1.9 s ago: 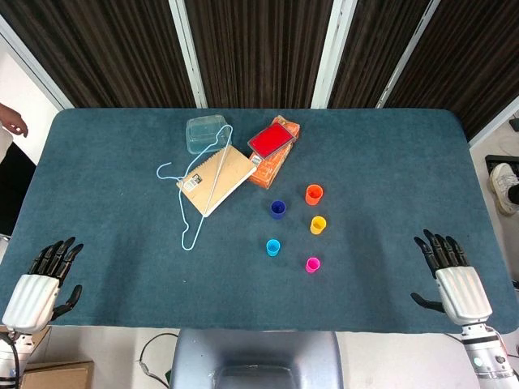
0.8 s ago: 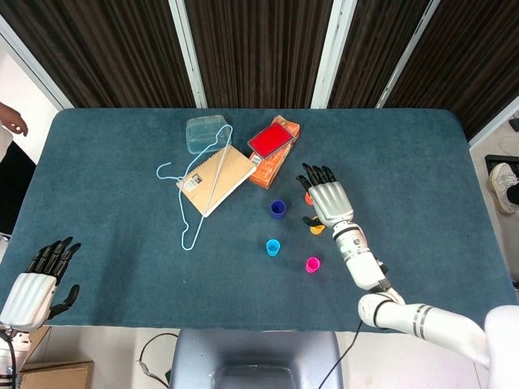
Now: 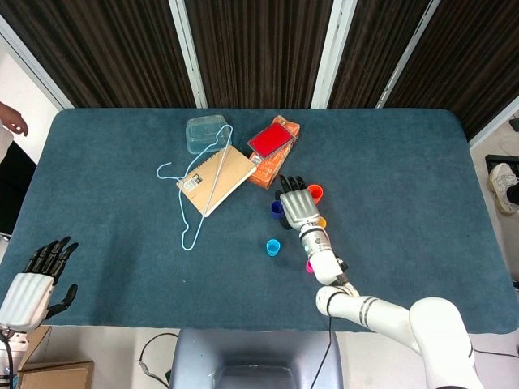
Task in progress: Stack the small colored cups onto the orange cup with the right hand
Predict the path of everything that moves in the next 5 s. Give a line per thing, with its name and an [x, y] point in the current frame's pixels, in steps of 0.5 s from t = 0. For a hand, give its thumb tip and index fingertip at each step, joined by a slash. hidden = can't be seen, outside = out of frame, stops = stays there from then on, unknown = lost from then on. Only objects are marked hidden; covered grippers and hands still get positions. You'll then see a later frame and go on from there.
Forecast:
dark blue cup: [277, 209] [284, 202] [316, 185] [316, 191] [314, 193] [314, 193] [314, 193] [314, 193] [314, 193] hidden [314, 193]
yellow cup: [318, 225] [318, 225] [318, 225] [318, 225] [318, 225] [318, 225] [319, 220] [319, 189] [315, 192] hidden [315, 192]
left robot hand: [75, 285]/[78, 244] [76, 285]/[79, 244] [83, 287]/[87, 246] [84, 287]/[88, 246] [85, 288]/[90, 247] [88, 289]/[93, 248] [86, 288]/[91, 247] [86, 288]/[92, 247] [85, 288]/[91, 247] [86, 289]/[91, 247] [83, 289]/[87, 247]
right robot hand: [281, 217]/[276, 197] [286, 210]/[284, 191] [319, 193]/[317, 174] [319, 197]/[316, 168] [324, 222]/[316, 188] [329, 235]/[319, 208] [319, 229]/[315, 211] [320, 198]/[317, 180] [312, 205]/[309, 183] [294, 232]/[285, 198] [280, 262]/[267, 239]

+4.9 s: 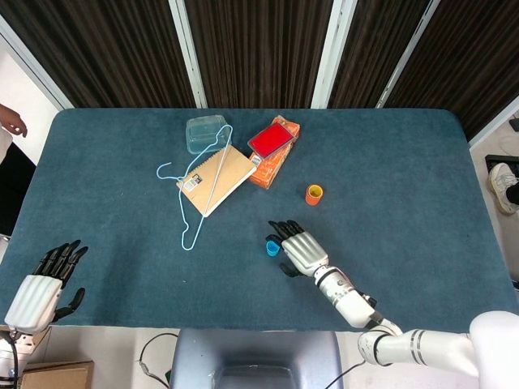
light blue cup: [272, 247] [272, 247] [271, 247] [301, 206] [319, 184] [316, 189] stops
pink cup: hidden [312, 265] hidden hidden [312, 265] [312, 265] [312, 265] [312, 265] [313, 264] [312, 226] [319, 185]
right robot hand: [281, 264]/[266, 239] [279, 255]/[270, 237] [276, 254]/[269, 237] [305, 213]/[302, 196] [322, 191]/[321, 174] [316, 202]/[314, 177] [298, 249]/[286, 213] [311, 267]/[300, 241] [316, 272]/[308, 253] [314, 233]/[310, 217] [319, 192]/[318, 175]

